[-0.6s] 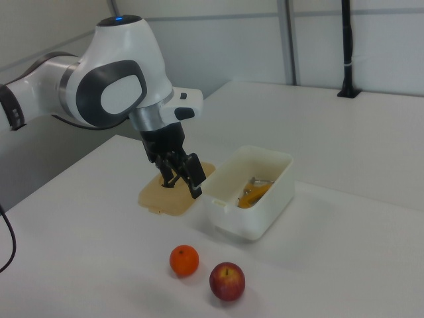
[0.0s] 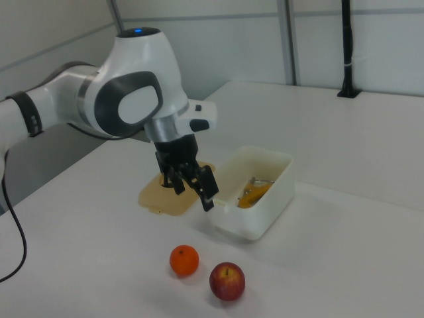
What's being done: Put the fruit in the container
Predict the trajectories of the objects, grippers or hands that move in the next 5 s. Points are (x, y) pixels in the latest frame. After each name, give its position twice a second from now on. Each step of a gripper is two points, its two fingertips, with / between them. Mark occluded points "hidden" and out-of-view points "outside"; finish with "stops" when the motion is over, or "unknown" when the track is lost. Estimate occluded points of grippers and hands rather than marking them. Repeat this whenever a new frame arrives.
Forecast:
red apple: (227, 282) (228, 282) (229, 282) (231, 258) (237, 204) (243, 187) (246, 207) stops
orange: (184, 260) (184, 260) (184, 260) (184, 260) (184, 260) (184, 260) (184, 260) (184, 260) (183, 258) (183, 255) (187, 247)
gripper: (210, 209)/(183, 194) (229, 256)/(199, 245) (240, 297)/(210, 287) (242, 291)/(215, 283) (256, 215)/(230, 210) (248, 184)/(226, 179) (244, 193)/(220, 183) (198, 223)/(174, 215) (190, 255)/(165, 248) (191, 262)/(167, 256) (193, 245)/(173, 240)

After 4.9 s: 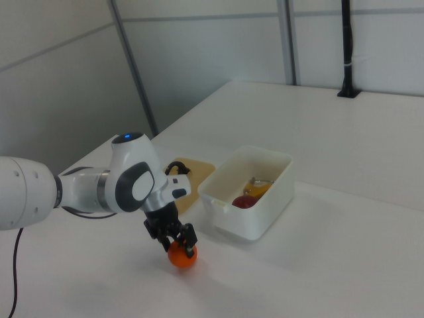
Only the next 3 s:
orange: (182, 253) (204, 227) (225, 200) (233, 190) (225, 203) stops
gripper: (191, 256)/(171, 251) (206, 197)/(186, 192) (234, 168)/(213, 165) (243, 176)/(218, 172) (205, 199)/(182, 191) (180, 201)/(155, 190) (184, 192)/(158, 180)

